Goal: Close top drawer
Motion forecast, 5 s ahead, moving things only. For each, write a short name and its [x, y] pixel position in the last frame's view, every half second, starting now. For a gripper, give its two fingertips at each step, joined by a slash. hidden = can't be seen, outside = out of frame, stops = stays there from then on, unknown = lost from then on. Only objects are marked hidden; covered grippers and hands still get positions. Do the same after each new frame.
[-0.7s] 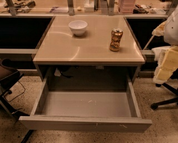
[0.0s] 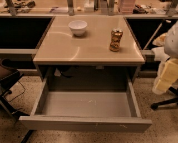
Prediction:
gray wooden drawer: [87, 98] [87, 98] [87, 98] [87, 98] [87, 98] [87, 98] [87, 98] [87, 98] [87, 96] [87, 93] [88, 90]
white gripper with yellow padded fingers: [153, 43]/[156, 92] [158, 69]/[159, 119] [160, 82]/[160, 133] [159, 91]/[161, 139] [159, 106]/[163, 142] [156, 122]/[159, 142] [151, 125]/[152, 142] [144, 124]/[145, 142] [134, 120]/[137, 142] [127, 115]/[131, 142] [128, 109]/[132, 142]

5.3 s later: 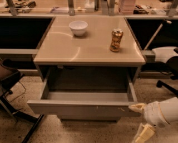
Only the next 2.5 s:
gray wooden drawer: [88, 88] [88, 83] [88, 80] [88, 79] [88, 75] [87, 72]
white gripper with yellow padded fingers: [129, 107]/[133, 142] [132, 101]/[133, 140] [133, 98]/[133, 134] [128, 95]/[128, 126] [123, 89]/[122, 116] [119, 84]/[117, 108]

